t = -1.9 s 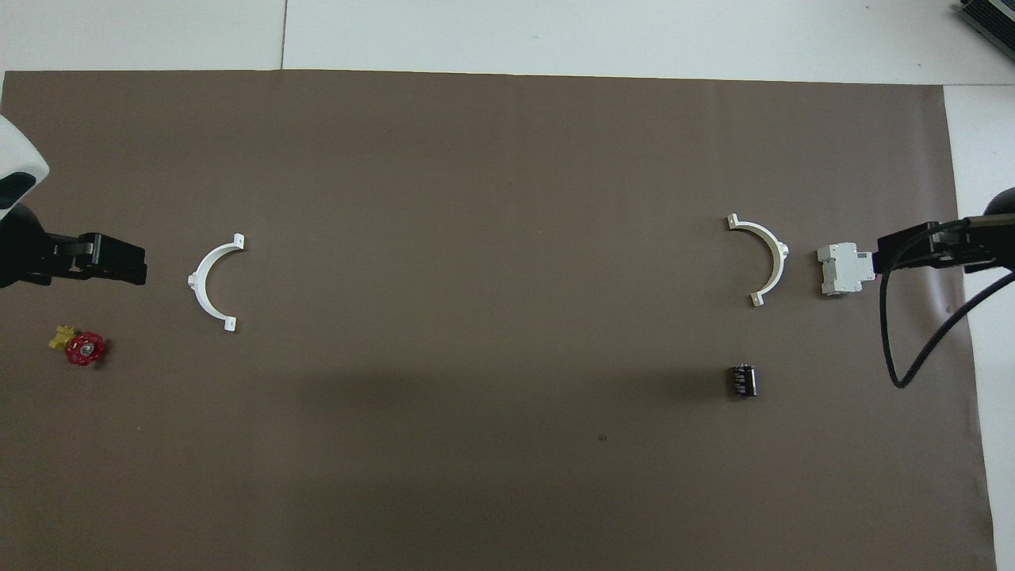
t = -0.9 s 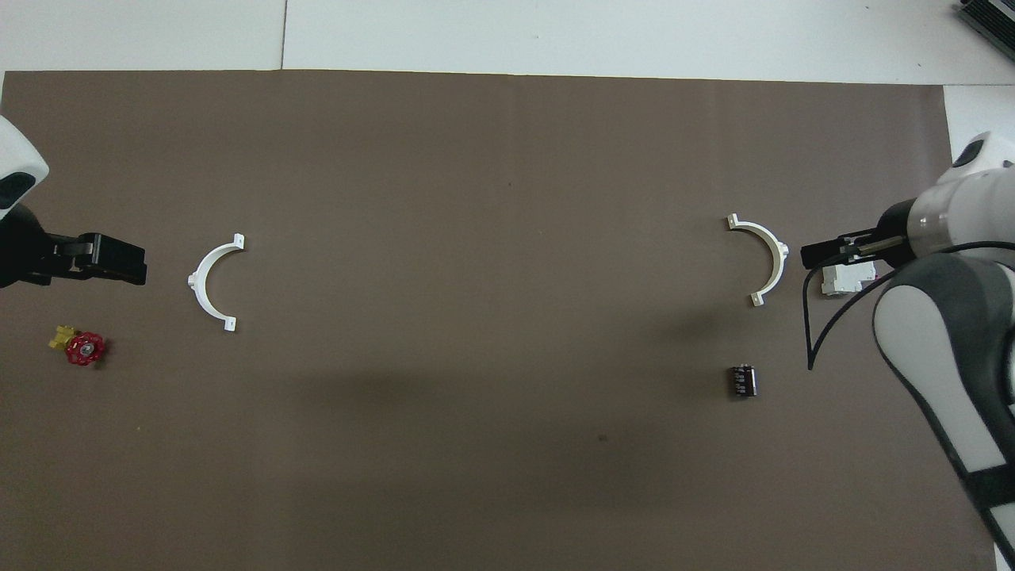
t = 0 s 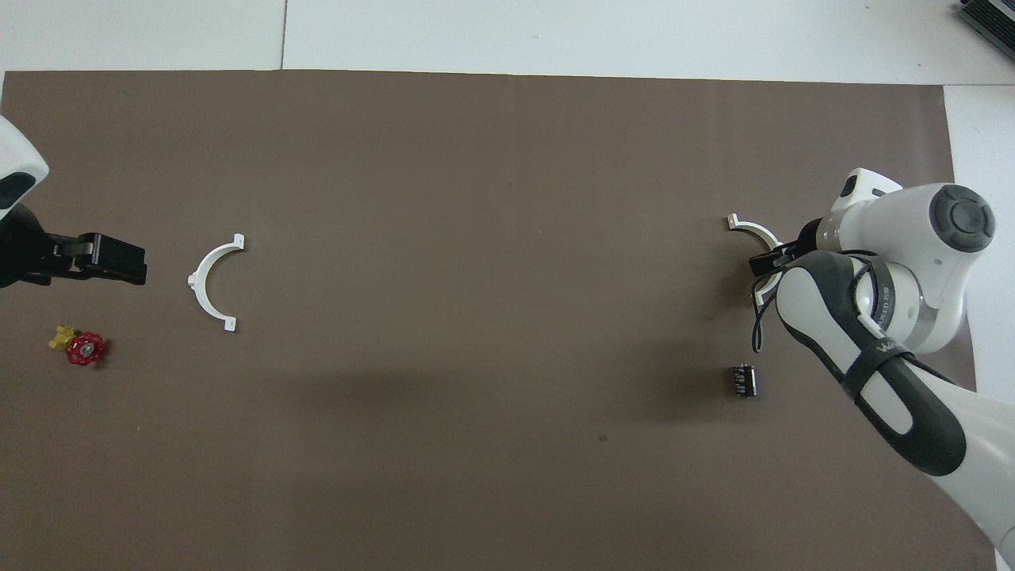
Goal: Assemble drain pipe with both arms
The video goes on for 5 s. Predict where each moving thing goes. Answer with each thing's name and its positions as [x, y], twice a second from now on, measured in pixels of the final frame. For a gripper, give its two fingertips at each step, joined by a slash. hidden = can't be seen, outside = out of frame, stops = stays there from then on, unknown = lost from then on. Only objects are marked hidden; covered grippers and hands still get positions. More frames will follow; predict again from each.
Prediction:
white half-ring pipe clamp: [760, 260] [757, 266] [697, 252] [594, 266] [536, 284] [529, 290] [525, 299] stops
robot's left gripper: [130, 271]/[39, 272] [130, 271]/[39, 272] [130, 271]/[39, 272] [130, 271]/[39, 272] [130, 271]/[39, 272] [130, 271]/[39, 272] [130, 271]/[39, 272] [130, 271]/[39, 272] [132, 271]/[40, 272] [138, 268]/[51, 271] [184, 260]/[113, 275]
robot's right gripper: [801, 241]/[756, 261] [784, 251]/[774, 255] [722, 244]/[710, 245] [608, 273]/[597, 271] [558, 288]/[546, 286] [551, 293]/[539, 292] [551, 299]/[539, 298] [569, 295]/[525, 292] [697, 261]/[634, 253] [836, 270]/[767, 266] [939, 279]/[861, 274]

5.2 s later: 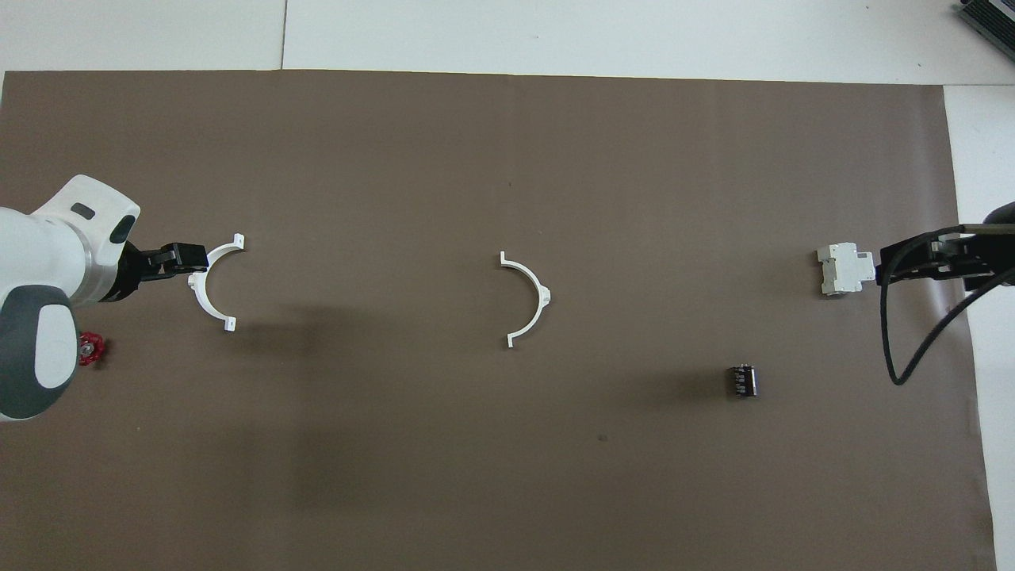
white half-ring pipe clamp: [216, 282] [216, 282] [216, 282] [216, 282] [219, 280] [269, 273] [380, 273] [450, 280] [464, 295] [473, 295] [478, 296]
robot's left gripper: [192, 260]/[127, 277] [216, 267]/[160, 291] [218, 272]/[169, 297] [218, 274]/[173, 296] [207, 282]/[197, 287] [235, 273]/[232, 275] [378, 293]/[374, 295] [455, 296]/[452, 299] [452, 307]/[448, 309] [460, 307]/[457, 309] [466, 307]/[463, 309]
robot's right gripper: [968, 279]/[884, 275] [995, 281]/[904, 278] [990, 264]/[900, 261] [992, 263]/[902, 260] [993, 263]/[903, 259] [996, 263]/[906, 259] [1000, 263]/[910, 258] stops

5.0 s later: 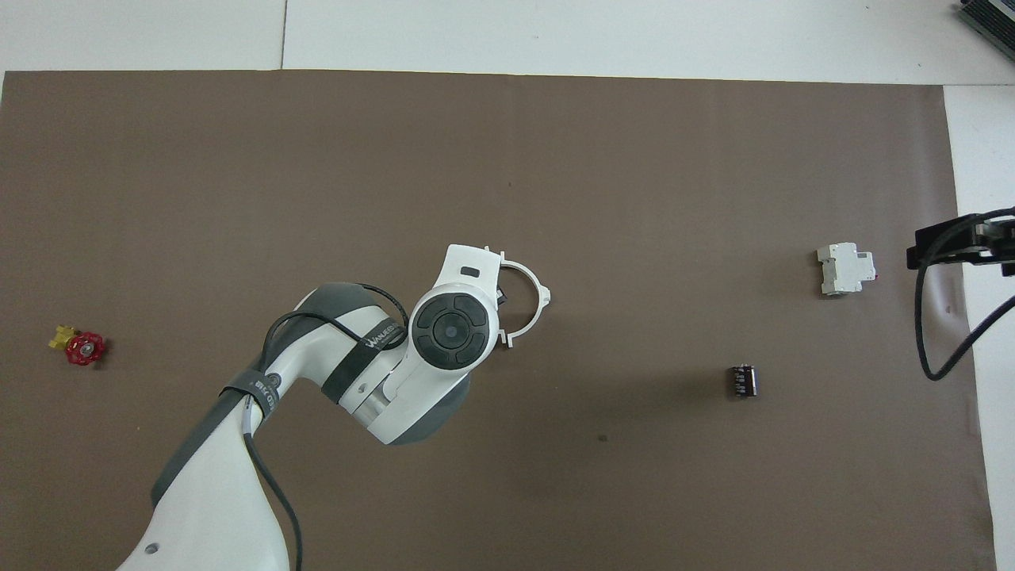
robot's left gripper: [465, 306]/[462, 308] [469, 310]/[466, 312] [471, 311]/[467, 313] [472, 310]/[469, 312] [477, 308]/[467, 314] [494, 298]/[448, 326] [442, 270]/[388, 297] [301, 250]/[234, 269] [177, 268]/[104, 273] [146, 269]/[72, 270] [128, 248]/[49, 250]

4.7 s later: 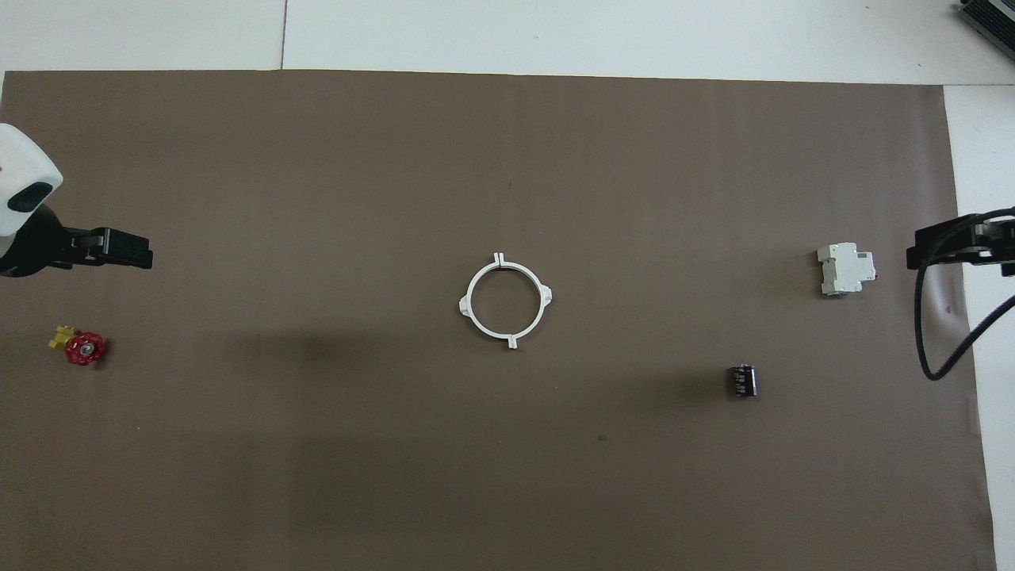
robot's left gripper: [137, 255]/[61, 257] [155, 245]/[77, 249] [170, 245]/[91, 249] [170, 244]/[91, 248] [168, 236]/[88, 239] [165, 229]/[85, 233] [165, 219]/[84, 222] [168, 219]/[87, 221] [135, 213]/[47, 216] [139, 211]/[49, 213] [137, 222]/[46, 222]

